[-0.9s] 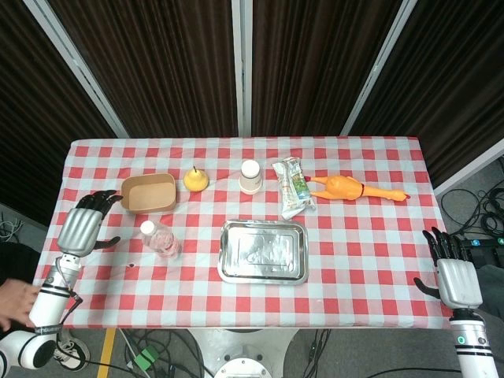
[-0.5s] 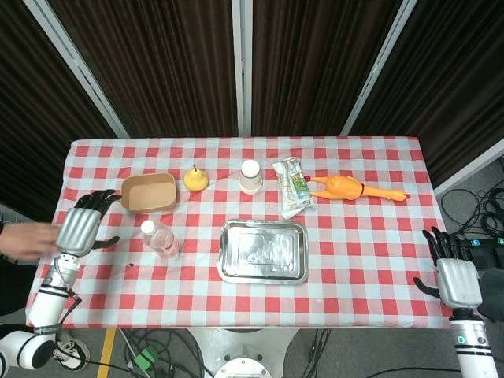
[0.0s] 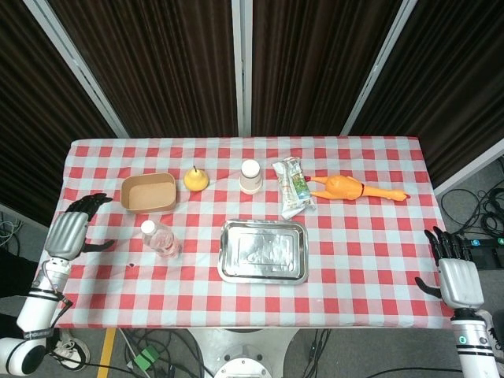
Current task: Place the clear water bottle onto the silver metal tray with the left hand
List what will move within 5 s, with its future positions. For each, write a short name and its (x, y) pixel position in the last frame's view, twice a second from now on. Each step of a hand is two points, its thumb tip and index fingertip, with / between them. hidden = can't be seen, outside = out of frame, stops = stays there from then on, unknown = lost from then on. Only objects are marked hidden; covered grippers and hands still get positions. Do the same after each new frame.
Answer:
clear water bottle: (161, 239) (161, 239) (161, 239) (161, 240) (163, 234) (174, 199) (177, 198) (180, 202) (202, 207) (191, 196) (197, 199)
left robot hand: (114, 241)/(113, 199) (135, 252)/(129, 207) (158, 258)/(150, 211) (169, 256)/(166, 221) (175, 244)/(172, 219) (188, 209)/(181, 180) (191, 207)/(184, 179) (193, 210)/(187, 182) (216, 217)/(210, 187) (204, 204)/(199, 176) (210, 206)/(205, 179)

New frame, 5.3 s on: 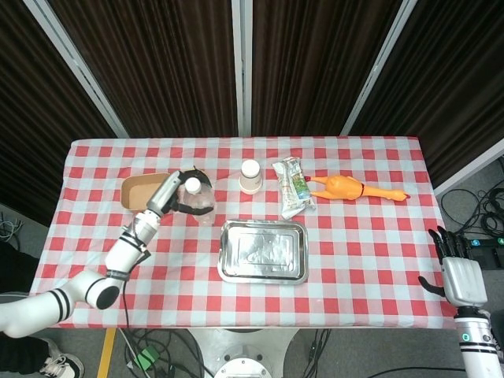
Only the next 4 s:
clear water bottle: (200, 201) (222, 212) (234, 226) (237, 236) (240, 242) (242, 242) stops
left robot hand: (213, 208)/(209, 180) (234, 221)/(230, 193) (245, 234)/(241, 207) (248, 243)/(243, 215) (252, 249)/(250, 219) (253, 250)/(256, 199) (253, 237)/(255, 178) (213, 204)/(214, 146) (148, 179)/(150, 137)

